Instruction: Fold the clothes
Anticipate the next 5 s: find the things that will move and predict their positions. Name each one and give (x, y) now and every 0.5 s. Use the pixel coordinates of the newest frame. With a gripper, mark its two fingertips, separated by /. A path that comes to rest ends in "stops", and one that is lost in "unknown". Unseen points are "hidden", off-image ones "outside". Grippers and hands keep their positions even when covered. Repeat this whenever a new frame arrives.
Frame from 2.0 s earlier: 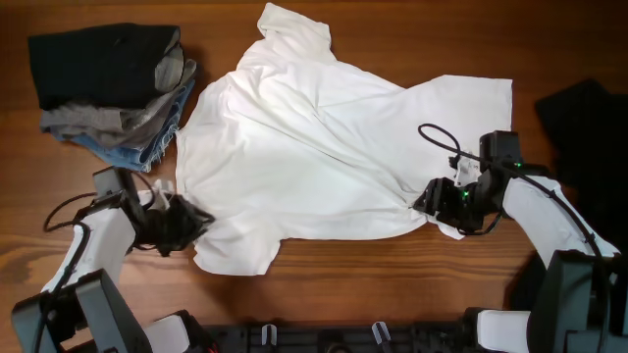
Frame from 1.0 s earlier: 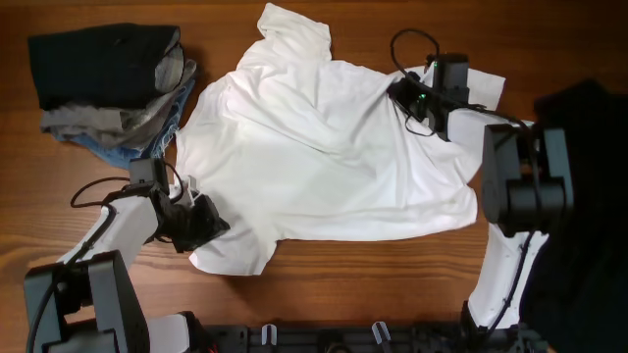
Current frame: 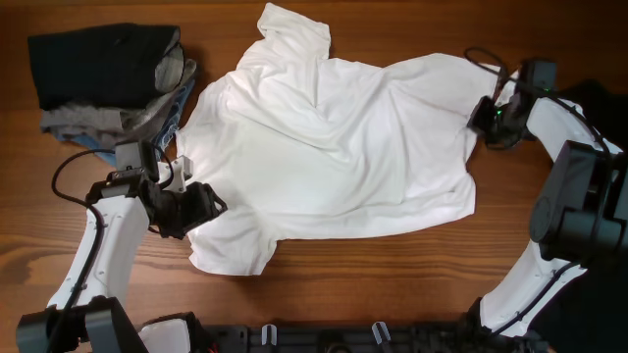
white T-shirt with black print: (323, 145) (326, 141) (329, 137) (334, 142) (338, 145) (336, 145) (339, 141) (335, 143) (332, 146) stops
robot's left gripper: (204, 218)/(225, 208) (206, 218)/(227, 208) (223, 215)/(243, 209) (222, 221)/(240, 216) (202, 222)/(226, 211) (217, 241)/(236, 228) (228, 191)/(228, 191) (217, 222)/(217, 222) (163, 219)/(163, 219) (178, 207)/(178, 207) (182, 206)/(182, 206)
robot's right gripper: (476, 124)/(476, 124) (494, 122)/(516, 143) (471, 167)/(473, 168) (482, 201)/(503, 213) (467, 208)/(489, 228) (468, 212)/(489, 237) (493, 211)/(514, 243) (483, 203)/(498, 231) (487, 204)/(502, 227) (455, 184)/(455, 184) (451, 156)/(458, 164)

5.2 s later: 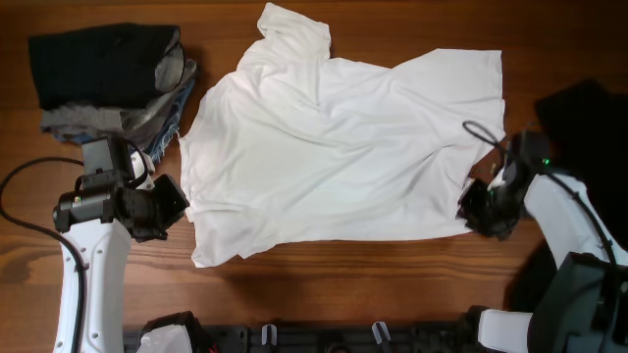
white T-shirt with black print: (329, 146) (331, 147) (339, 148) (339, 148) (339, 148) (339, 148) (340, 138) (342, 122) stops
robot's left gripper: (182, 207)/(182, 207) (181, 209)/(183, 209) (197, 237)/(216, 218) (237, 248)/(237, 248) (173, 214)/(190, 203) (220, 238)/(232, 228) (188, 193)/(188, 193) (209, 148)/(209, 148) (207, 120)/(207, 120) (202, 166)/(232, 155) (219, 173)/(223, 172)
robot's right gripper: (458, 216)/(466, 223) (464, 234)/(464, 234) (490, 212)/(491, 213) (489, 208)/(490, 208) (491, 213)/(492, 213) (490, 212)/(492, 213) (488, 222)/(488, 223) (476, 174)/(478, 175) (475, 152)/(478, 155) (455, 173)/(484, 196) (455, 178)/(487, 206)

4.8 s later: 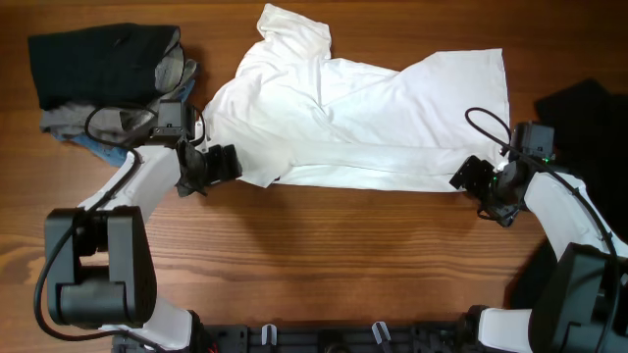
white T-shirt with black print: (342, 119) (344, 126) (348, 143) (344, 161) (342, 163) (343, 163) (351, 156) (352, 156) (354, 155) (355, 168) (355, 172)
robot's left gripper: (205, 181)/(239, 169) (222, 180)/(222, 180) (218, 203)/(219, 203) (199, 222)/(221, 210) (228, 66)/(258, 65) (260, 73)/(260, 73) (262, 57)/(262, 57) (260, 69)/(260, 69) (258, 69)/(258, 69) (232, 121)/(244, 117) (241, 136)/(260, 133)
robot's right gripper: (454, 181)/(486, 207) (460, 179)/(478, 193) (487, 207)/(488, 208) (491, 152)/(521, 173) (482, 139)/(511, 159) (480, 141)/(509, 160) (514, 88)/(544, 105) (503, 99)/(530, 118) (508, 109)/(509, 110) (528, 121)/(528, 122) (529, 119)/(529, 120)

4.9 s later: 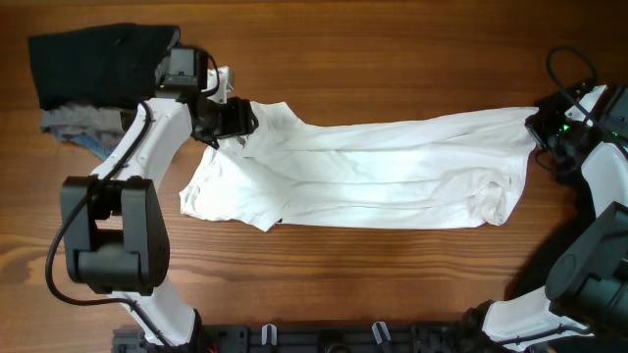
white T-shirt with black print: (355, 172) (355, 172) (355, 172) (355, 172) (355, 172) (355, 172) (355, 173) (346, 177) (340, 181) stops
robot's left gripper: (233, 129)/(258, 125) (250, 140)/(265, 138) (232, 123)/(233, 122) (245, 143)/(261, 144) (251, 133)/(266, 134) (259, 132)/(259, 132) (260, 132)/(260, 132) (234, 127)/(234, 127) (194, 172)/(194, 172) (195, 179)/(202, 177) (188, 176)/(209, 171)
robot's right gripper: (529, 119)/(529, 120) (529, 119)/(529, 120) (529, 119)/(529, 120) (529, 119)/(529, 120) (529, 119)/(529, 120) (528, 120)/(529, 121) (528, 121)/(528, 122) (541, 122)/(541, 123) (545, 176)/(551, 183) (520, 166)/(538, 187) (501, 182)/(515, 203)

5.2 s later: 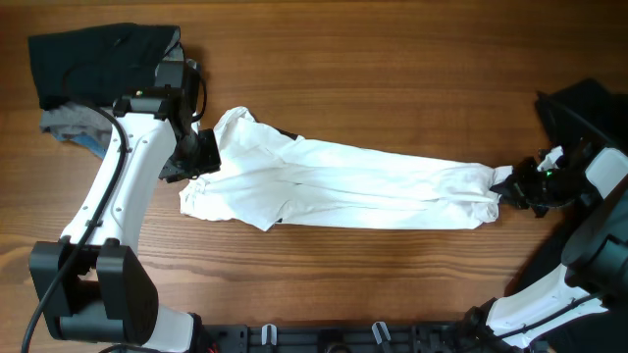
white T-shirt with black print: (334, 182) (392, 171) (355, 175) (339, 176) (322, 177) (311, 179) (319, 185) (327, 192) stops
robot's left gripper: (188, 175)/(210, 170) (187, 178)/(210, 172) (181, 175)/(217, 167) (234, 160)/(271, 153) (295, 208)/(296, 208) (298, 170)/(302, 171) (286, 150)/(286, 150) (363, 199)/(363, 199) (286, 214)/(286, 214) (292, 265)/(292, 265) (265, 226)/(299, 206)
robot's right gripper: (493, 191)/(494, 192) (524, 130)/(525, 132) (399, 154)/(418, 159) (418, 148)/(438, 153) (419, 153)/(439, 158) (421, 152)/(441, 157) (421, 152)/(441, 157) (421, 152)/(442, 158) (386, 141)/(404, 143) (352, 156)/(375, 156) (346, 192)/(346, 192)

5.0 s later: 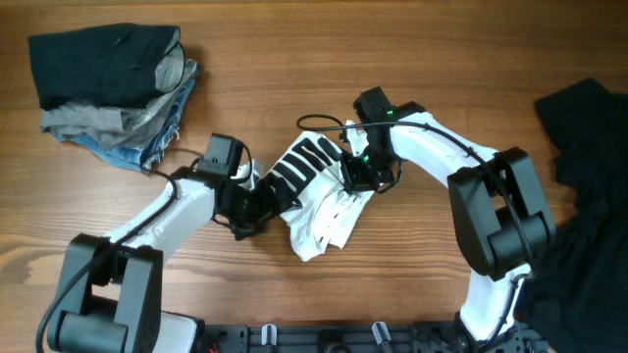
white T-shirt with black print: (324, 190) (292, 174) (184, 111) (95, 57) (87, 63) stops
robot's left gripper: (265, 226)/(299, 206) (317, 205)/(318, 204) (133, 21)/(135, 21) (87, 123)/(99, 82) (171, 165)/(231, 189) (158, 189)/(223, 218) (157, 190)/(222, 218) (157, 190)/(222, 219) (147, 182)/(210, 194) (185, 192)/(235, 205) (186, 192)/(235, 205)
robot's right gripper: (346, 192)/(346, 192) (350, 198)/(351, 198) (393, 143)/(398, 143) (393, 150)/(397, 150) (421, 172)/(467, 156) (466, 161)/(508, 177) (429, 188)/(460, 194) (463, 177)/(429, 202) stops

